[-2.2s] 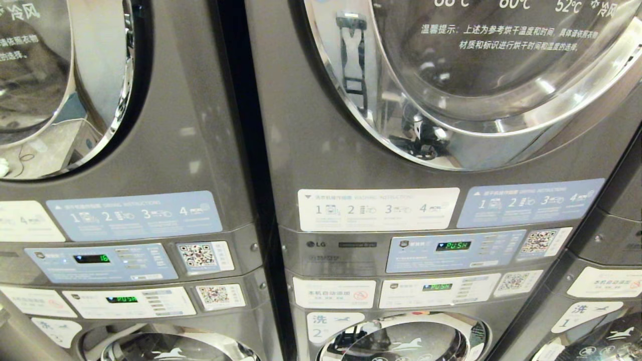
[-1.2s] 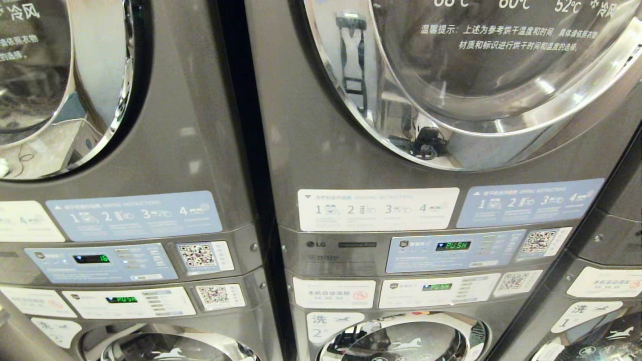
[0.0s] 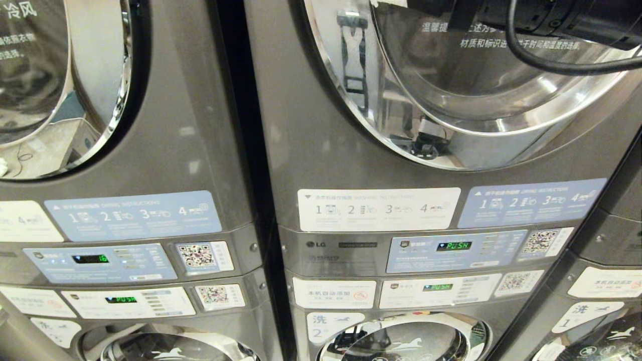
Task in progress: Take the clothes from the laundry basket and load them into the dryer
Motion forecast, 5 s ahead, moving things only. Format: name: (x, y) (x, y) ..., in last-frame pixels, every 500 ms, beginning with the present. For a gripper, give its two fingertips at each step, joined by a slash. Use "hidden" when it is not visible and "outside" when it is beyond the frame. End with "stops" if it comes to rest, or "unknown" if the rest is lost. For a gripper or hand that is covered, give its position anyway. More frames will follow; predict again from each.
round glass dryer door: (481, 50) (482, 50) (488, 53) (544, 83) (601, 113) (625, 125) stops
right gripper: (371, 2)/(373, 0) (312, 17)/(313, 6) (312, 12)/(312, 2) outside outside outside outside outside outside outside outside

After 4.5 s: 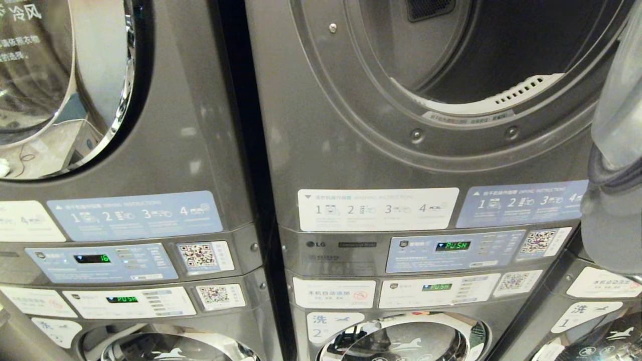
round glass dryer door: (628, 125) (628, 125) (626, 125) (603, 123) (386, 100) (248, 91) (184, 81) (162, 76) (145, 70) (154, 70) (160, 70)

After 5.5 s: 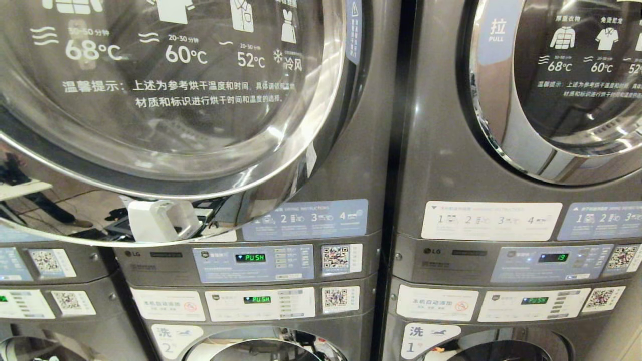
round glass dryer door: (160, 70) (160, 70) (160, 70) (160, 71) (161, 77) (163, 86) (163, 95) (164, 104) (166, 114) (170, 129) (177, 140)

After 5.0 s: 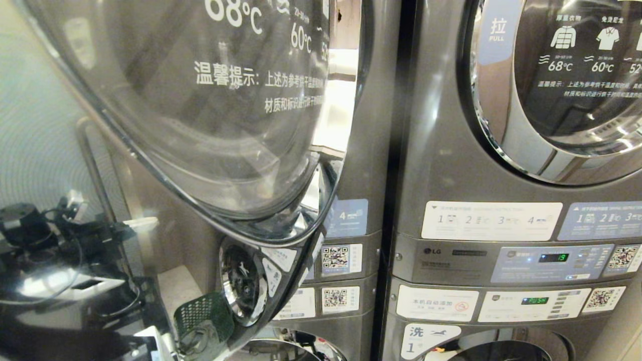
round glass dryer door: (177, 140) (181, 145) (181, 145) (194, 127) (208, 110) (230, 108) (251, 105) (426, 100) (500, 88) (507, 85) (509, 85)
left gripper: outside outside outside outside (121, 182)/(118, 170) (163, 137)/(160, 124) (206, 92)/(203, 78) (323, 69)/(318, 54) (450, 69)/(446, 58) (505, 86)/(501, 77) (321, 105)/(317, 98)

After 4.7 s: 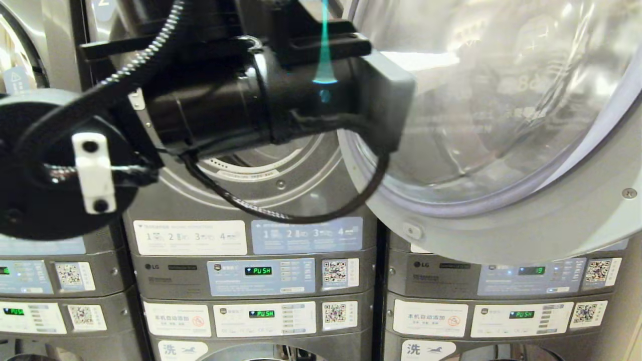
round glass dryer door: (509, 85) (510, 85) (510, 85) (510, 85) (510, 85) (510, 85) (513, 83) (521, 84) (527, 85) stops
left gripper: (458, 61)/(454, 55) (212, 150)/(209, 143) (123, 343)/(119, 336) outside outside outside outside outside outside outside outside

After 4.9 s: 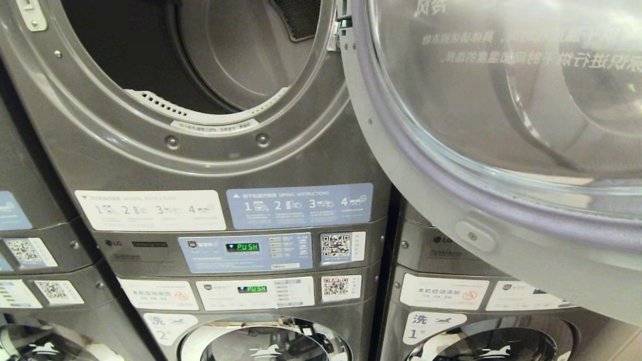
round glass dryer door: (532, 85) (532, 81) (532, 77) (532, 69) (529, 53) (527, 39) (527, 20) (619, 4) hidden hidden hidden

